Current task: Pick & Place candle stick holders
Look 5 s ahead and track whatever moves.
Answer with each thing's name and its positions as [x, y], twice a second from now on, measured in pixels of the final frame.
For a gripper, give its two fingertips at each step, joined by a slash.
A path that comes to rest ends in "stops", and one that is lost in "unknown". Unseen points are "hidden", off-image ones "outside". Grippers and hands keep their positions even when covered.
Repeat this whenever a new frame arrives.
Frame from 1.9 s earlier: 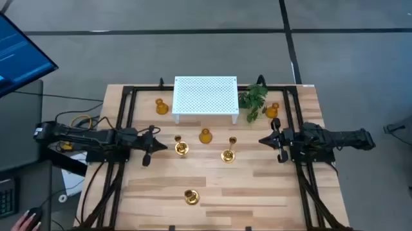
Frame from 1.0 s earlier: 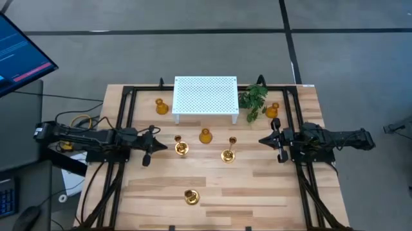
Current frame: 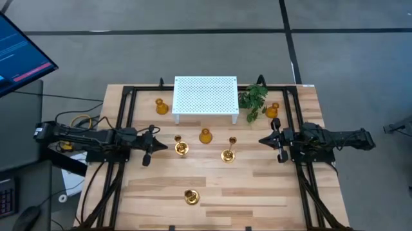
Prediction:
robot's right gripper: [259, 141]/[259, 141] [259, 141]/[259, 141] [259, 141]/[259, 141] [259, 141]/[259, 141] [259, 141]/[259, 141] [259, 139]/[259, 139] [258, 139]/[258, 139] [251, 140]/[251, 140] [242, 143]/[242, 143] [235, 149]/[234, 143] [225, 154]/[224, 145]

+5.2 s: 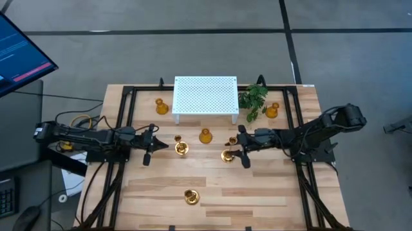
tall brass candlestick: [229, 151] [230, 150] [222, 127] [215, 105] [223, 78] [230, 68] stops
robot's right gripper: [225, 153]/[225, 146] [228, 145]/[228, 145] [226, 131]/[226, 131] [212, 100]/[212, 100] [219, 68]/[219, 68] [229, 60]/[229, 60] [229, 62]/[229, 62] [224, 63]/[224, 63] [226, 64]/[227, 63] [234, 68]/[238, 63] [256, 86]/[260, 81]

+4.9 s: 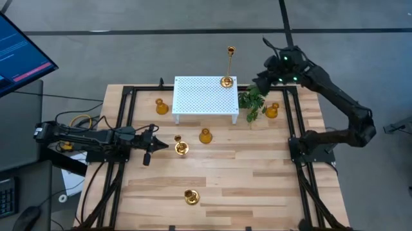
robot's right gripper: [253, 81]/[257, 76] [259, 97]/[262, 93] [270, 102]/[273, 99] [268, 104]/[271, 101] [275, 110]/[279, 108] [275, 113]/[278, 110] [271, 108]/[274, 105] [269, 106]/[272, 103] [273, 113]/[275, 110] [277, 111]/[278, 110] [267, 104]/[267, 104]

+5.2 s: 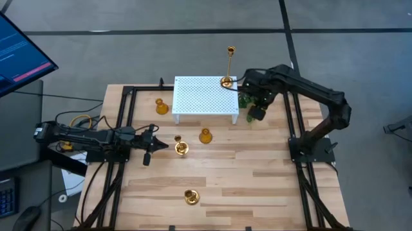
amber glass candle holder: hidden [235, 109] [228, 103] [227, 99] [225, 100] [224, 100] [226, 99] [228, 98] stops
robot's right gripper: [259, 105]/[259, 104] [236, 110]/[236, 109] [230, 99]/[230, 98] [231, 94]/[231, 93] [230, 97]/[230, 96] [229, 98]/[229, 97] [229, 98]/[229, 95] [228, 93]/[228, 91] [226, 100]/[226, 100] [233, 95]/[233, 95] [248, 107]/[248, 107]

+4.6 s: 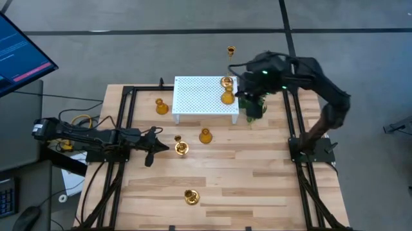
robot's left gripper: [169, 148]/[169, 149] [170, 148]/[170, 148] [170, 148]/[170, 148] [171, 145]/[171, 145] [173, 143]/[173, 146] [177, 141]/[178, 147] [179, 141]/[179, 146] [179, 141]/[179, 146] [179, 143]/[179, 148] [175, 142]/[175, 147] [166, 125]/[169, 130]
robot's right gripper: [236, 96]/[236, 96] [248, 111]/[248, 111] [249, 124]/[249, 124] [248, 130]/[248, 130] stops

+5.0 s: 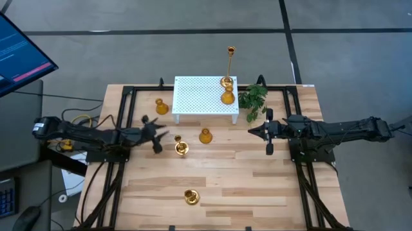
robot's left gripper: [166, 125]/[169, 130] [155, 106]/[158, 110] [156, 103]/[157, 104] [160, 102]/[160, 102] [158, 98]/[158, 98] [158, 103]/[158, 103] [159, 104]/[159, 104] [160, 104]/[161, 107] [158, 105]/[160, 109] [158, 101]/[160, 105] [161, 98]/[164, 103]

